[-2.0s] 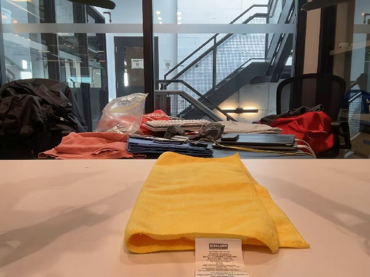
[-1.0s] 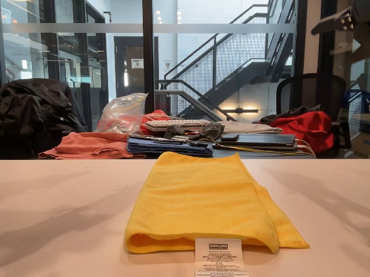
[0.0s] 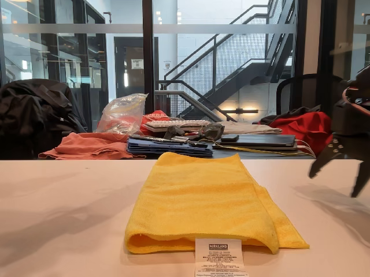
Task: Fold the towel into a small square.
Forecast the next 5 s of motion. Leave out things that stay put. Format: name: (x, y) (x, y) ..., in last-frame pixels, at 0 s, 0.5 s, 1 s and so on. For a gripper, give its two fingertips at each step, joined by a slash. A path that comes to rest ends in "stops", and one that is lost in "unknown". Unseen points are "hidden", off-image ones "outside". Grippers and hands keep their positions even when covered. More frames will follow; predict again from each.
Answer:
yellow towel: (207, 205) (207, 205) (207, 205) (207, 205) (207, 205) (207, 205) (207, 205) (207, 205) (208, 205) (210, 205) (220, 214)
left gripper: outside outside outside outside (113, 5)/(114, 0) (111, 11)/(115, 3) (104, 22)/(114, 8) (88, 26)/(98, 13) (86, 26)/(97, 12) (84, 26)/(94, 13) (79, 27)/(89, 14)
right gripper: (311, 177)/(353, 196) (305, 113)/(341, 138) (317, 48)/(347, 78) (328, 22)/(358, 57) (324, 42)/(353, 77) (308, 67)/(339, 101) (280, 97)/(319, 127) (246, 158)/(303, 168) (256, 231)/(314, 233) (270, 232)/(294, 236) (282, 225)/(296, 227)

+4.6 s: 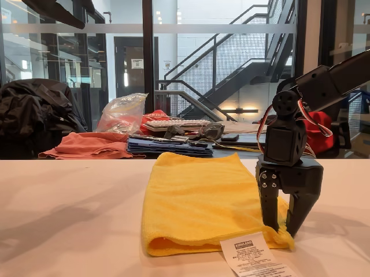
yellow towel: (210, 205) (224, 217) (237, 229) (261, 218) (261, 212) (255, 212) (249, 206) (247, 205) (247, 204) stops
left gripper: (83, 27)/(94, 13) (77, 27)/(88, 14) (72, 28)/(82, 14) (67, 28)/(77, 15) (67, 27)/(77, 14) (68, 27)/(77, 14) (77, 27)/(87, 15) (79, 31)/(89, 19) (77, 34)/(87, 22) (75, 34)/(85, 22) (73, 34)/(83, 22)
right gripper: (273, 232)/(288, 237) (285, 222)/(298, 224) (297, 213)/(308, 210) (296, 151)/(312, 151) (279, 143)/(291, 147) (265, 166)/(279, 175) (250, 137)/(284, 160) (241, 129)/(288, 155) (228, 136)/(275, 158) (212, 134)/(251, 153) (195, 133)/(227, 149)

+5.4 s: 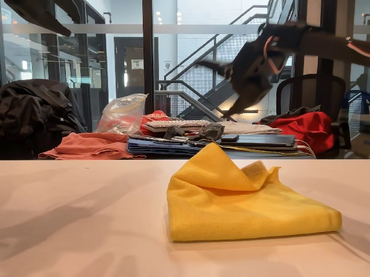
left gripper: (70, 34)/(79, 23) (110, 65)/(122, 54) (199, 125)/(213, 116) (189, 138)/(198, 131) (178, 150)/(184, 146) (163, 154)/(166, 152) (132, 121)/(135, 118) (119, 97)/(130, 86) (119, 80)/(142, 56) (167, 121)/(174, 112) (186, 162)/(188, 159)
right gripper: (197, 63)/(223, 117) (244, 72)/(283, 133) (317, 71)/(360, 137) (322, 69)/(363, 135) (326, 66)/(367, 132) (330, 65)/(369, 130) (330, 65)/(369, 130) (319, 65)/(364, 129) (300, 64)/(353, 127) (308, 65)/(359, 128) (326, 66)/(368, 130)

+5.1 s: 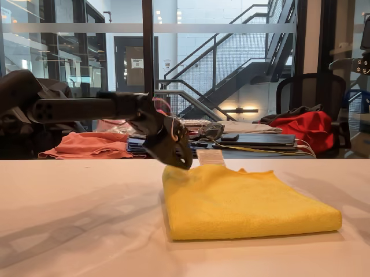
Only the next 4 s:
left gripper: (187, 169)/(190, 166) (184, 176)/(187, 173) (182, 170)/(185, 167) (163, 113)/(167, 110) (83, 68)/(87, 65) outside outside outside outside
right gripper: (330, 66)/(369, 130) (327, 67)/(369, 130) (326, 68)/(369, 130) (320, 69)/(363, 130) (283, 63)/(332, 114) (292, 43)/(320, 68) outside outside outside

